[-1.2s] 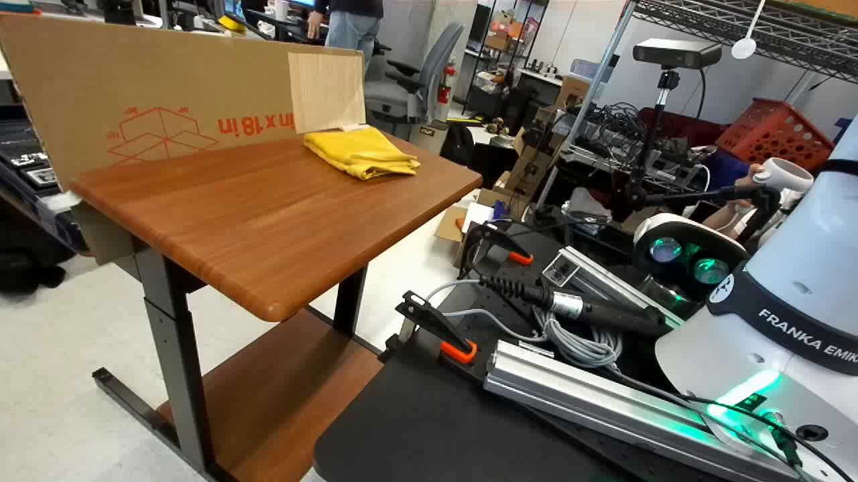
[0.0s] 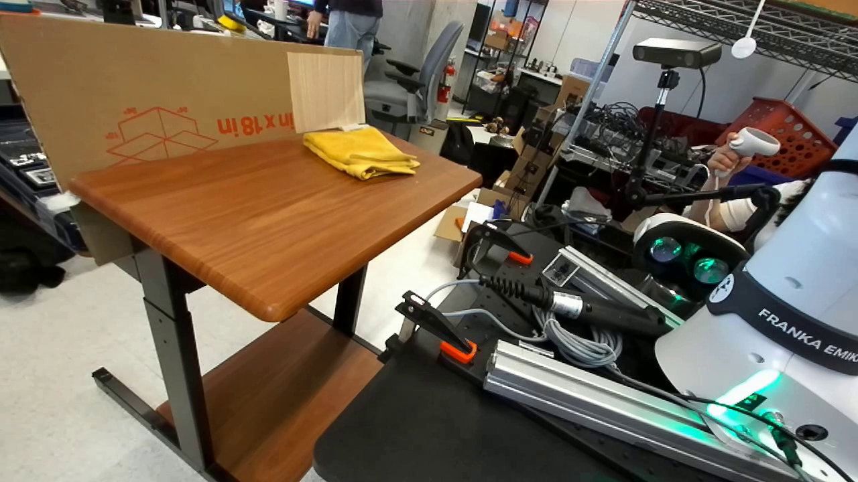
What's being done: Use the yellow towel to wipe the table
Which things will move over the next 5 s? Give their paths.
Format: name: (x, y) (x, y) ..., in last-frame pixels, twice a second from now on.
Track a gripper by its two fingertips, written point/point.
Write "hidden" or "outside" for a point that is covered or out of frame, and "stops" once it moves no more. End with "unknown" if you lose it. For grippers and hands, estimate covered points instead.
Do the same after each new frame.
yellow towel: (359, 151) (359, 151) (359, 151) (357, 152) (356, 153) (354, 168) (363, 177) (394, 171) (411, 159) (361, 150) (288, 167)
gripper: (510, 19)/(472, 2) (473, 27)/(428, 4) (415, 99)/(373, 81) (383, 148)/(344, 135) (378, 154)/(338, 141) (378, 175)/(336, 166) (370, 189)/(322, 184) (430, 173)/(394, 165) (428, 172)/(394, 160) (388, 160)/(359, 144) (341, 162)/(302, 146)

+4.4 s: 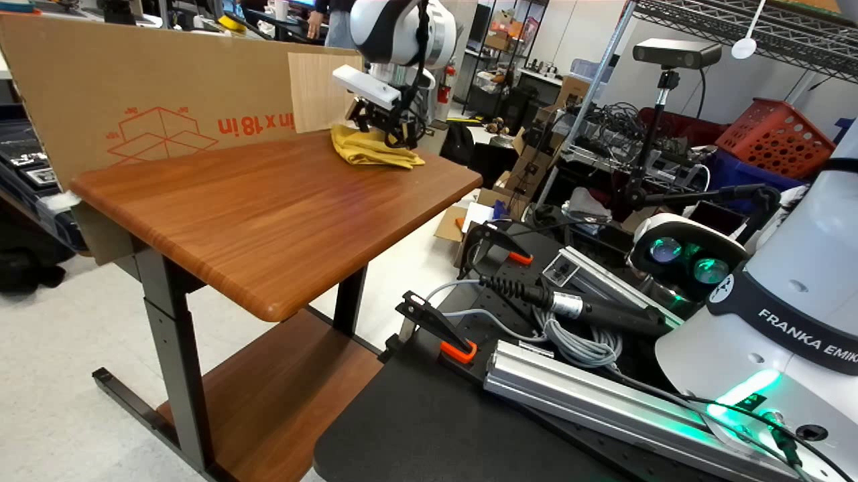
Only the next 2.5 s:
yellow towel: (375, 146) (303, 164) (230, 182) (243, 199) (338, 192) (401, 177)
gripper: (393, 161)/(364, 145) (356, 161)/(319, 146) (267, 178)/(210, 156) (257, 207)/(187, 190) (374, 198)/(324, 191) (435, 168)/(397, 158)

